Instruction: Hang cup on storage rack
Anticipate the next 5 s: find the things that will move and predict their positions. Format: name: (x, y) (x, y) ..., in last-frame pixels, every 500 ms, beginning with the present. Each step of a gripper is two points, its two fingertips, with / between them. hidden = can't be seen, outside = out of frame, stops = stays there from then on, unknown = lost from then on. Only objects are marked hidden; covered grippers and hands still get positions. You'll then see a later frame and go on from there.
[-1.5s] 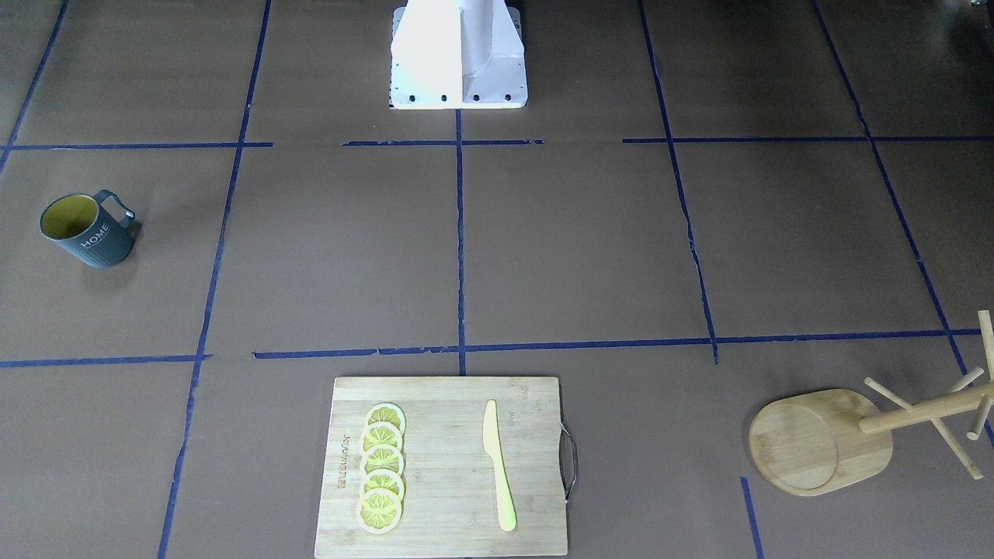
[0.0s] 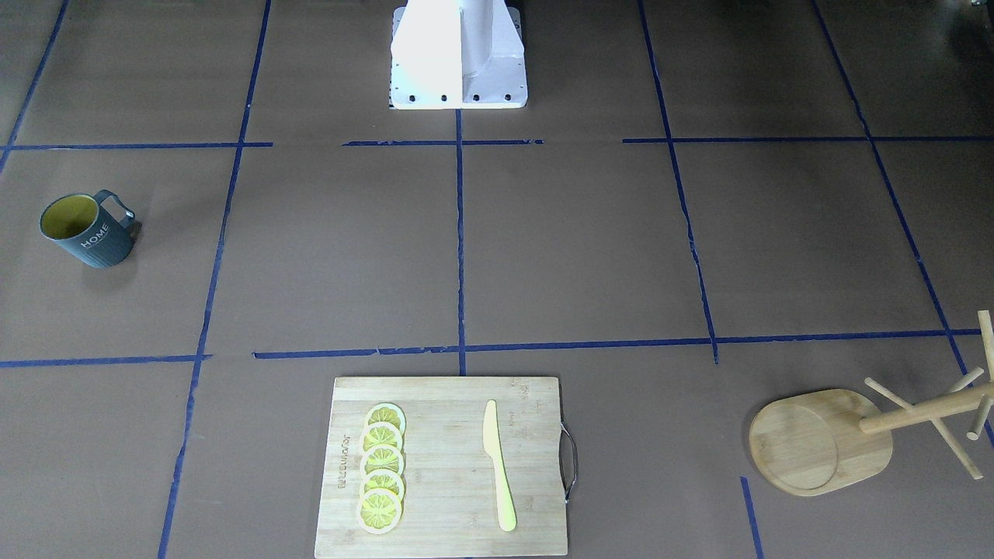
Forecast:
blue mug: (89, 230) (89, 230) (89, 230) (89, 230) (89, 230) (89, 230) (89, 230) (89, 230) (100, 228) (128, 224) (155, 219)
robot's right gripper: outside outside outside outside (5, 234)/outside (48, 228)/outside (68, 224)/(14, 227) (80, 222)/(26, 224) (67, 231)/(37, 231) (57, 222)/(55, 222) (111, 212)/(108, 212)

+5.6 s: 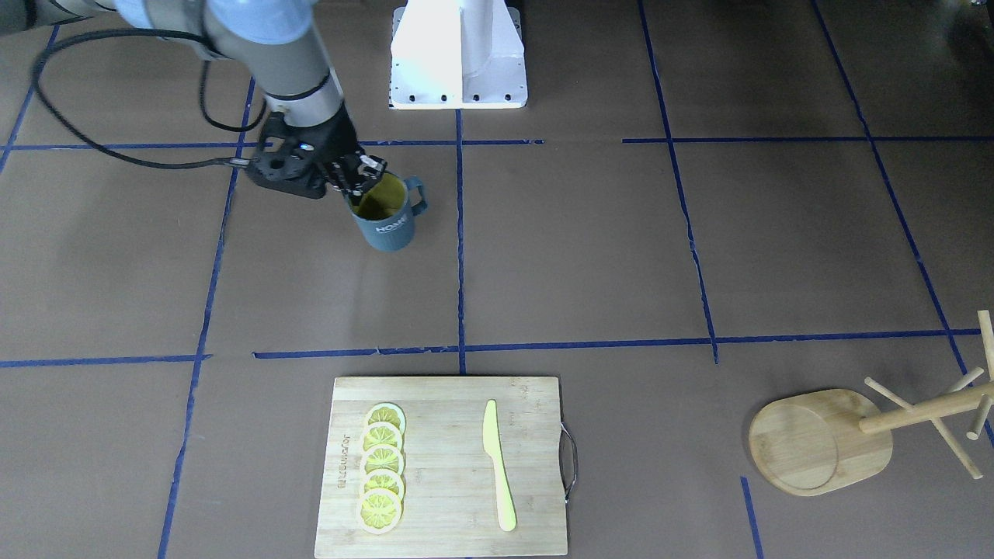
blue mug: (387, 213) (460, 224) (471, 224) stops
robot's left gripper: outside outside outside outside outside (980, 154)/(923, 135) (858, 174)/(801, 144) (713, 193)/(663, 153) (595, 197)/(559, 156) (548, 235)/(516, 195) (531, 223)/(500, 183)
robot's right gripper: (355, 199)/(353, 198) (441, 209)/(438, 208) (447, 206)/(444, 205) (467, 205)/(431, 197) (444, 219)/(388, 203) (355, 239)/(296, 223) (241, 256)/(176, 245) (159, 259)/(89, 253) (122, 246)/(54, 244) stops

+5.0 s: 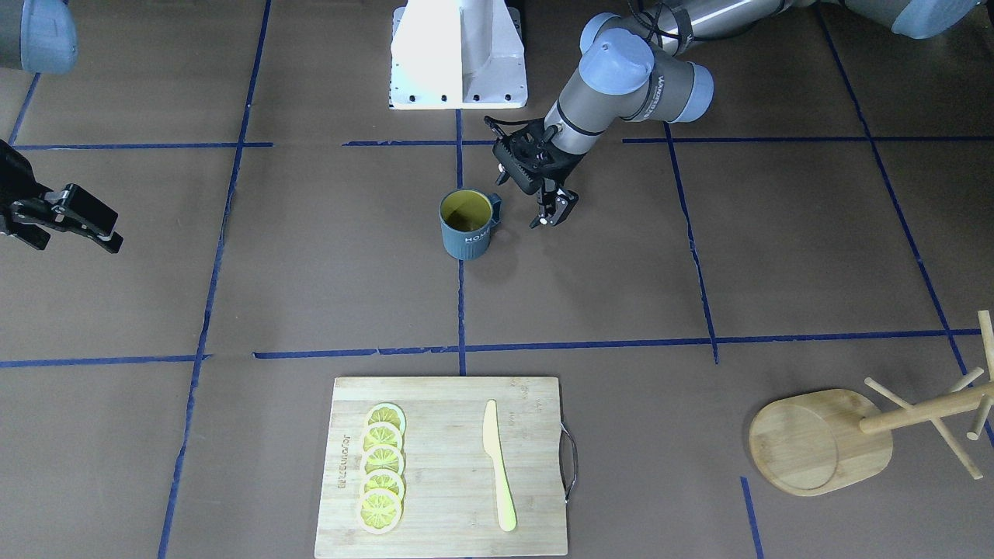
blue mug: (469, 224) (469, 224) (469, 224) (471, 225) (476, 229) (481, 233) (552, 265) (652, 308) (753, 344) (853, 380) (903, 431)
robot's left gripper: (530, 222)/(500, 182) (521, 215)/(492, 175) (510, 218)/(481, 178) (507, 223)/(479, 184) (497, 219)/(481, 198) (494, 217)/(487, 208) (550, 242)/(539, 233) (650, 272)/(637, 266) (731, 274)/(722, 272) (801, 332)/(798, 333) (850, 422)/(858, 426)
robot's right gripper: (117, 246)/(49, 245) (118, 247)/(50, 245) (119, 248)/(50, 246) (119, 248)/(51, 246) (120, 248)/(52, 246) (119, 249)/(50, 248) (102, 248)/(32, 247) (80, 250)/(11, 248) stops

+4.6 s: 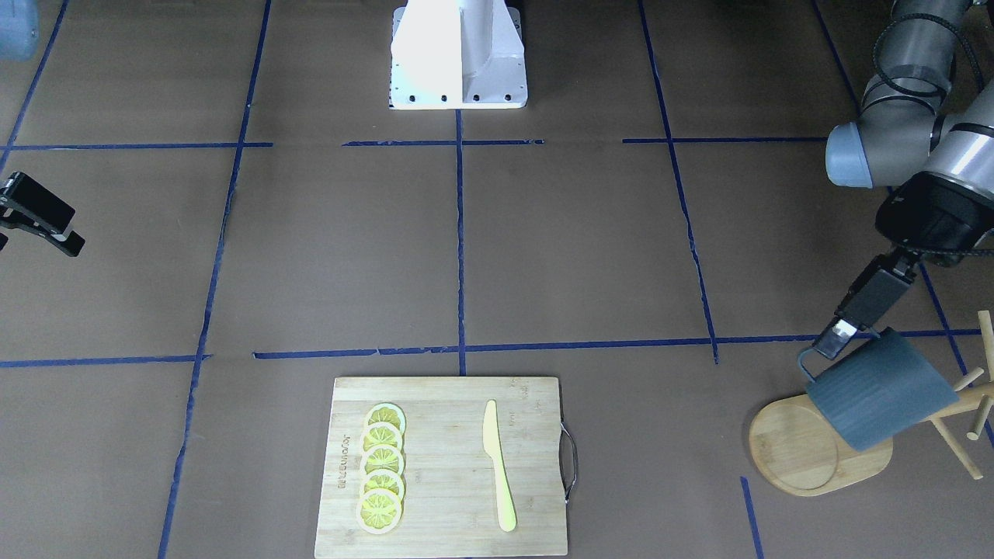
blue mug: (878, 388) (912, 445) (935, 483) (937, 482) (938, 481) (948, 477) (955, 469) (953, 457) (952, 445) (951, 436) (954, 433)
robot's left gripper: (814, 351)/(815, 353) (858, 435)/(869, 440) (880, 449)/(897, 455) (888, 445)/(907, 452) (888, 452)/(906, 459) (908, 459)/(927, 467) (923, 450)/(943, 457) (927, 433)/(946, 439) (926, 417)/(945, 422) (915, 409)/(934, 415) (918, 399)/(937, 405)

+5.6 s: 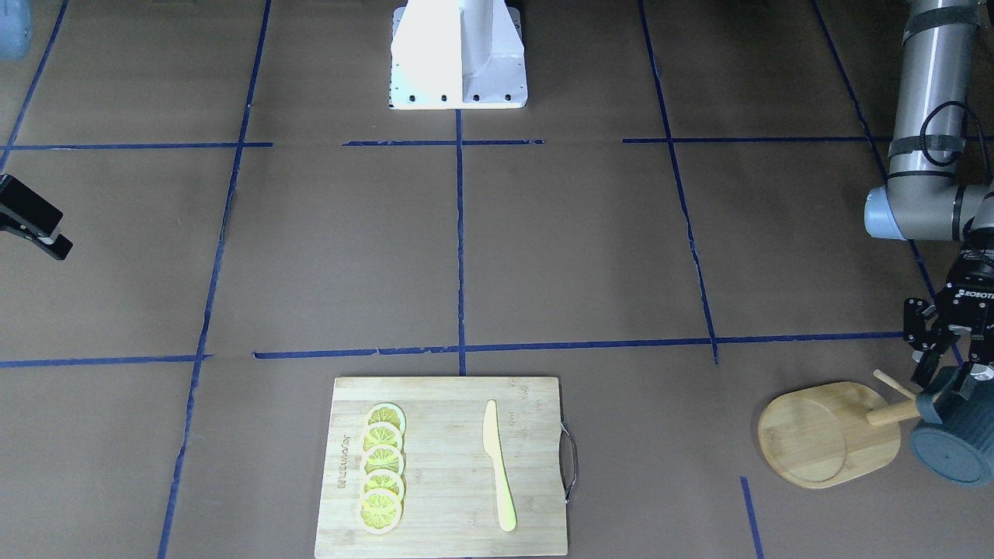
robot's left gripper: (918, 390)/(943, 397) (904, 366)/(985, 389) (938, 330)/outside outside outside outside outside outside outside stops
robot's right gripper: (64, 253)/outside (64, 254)/outside (63, 253)/outside (50, 251)/outside (25, 253)/outside outside outside outside outside stops

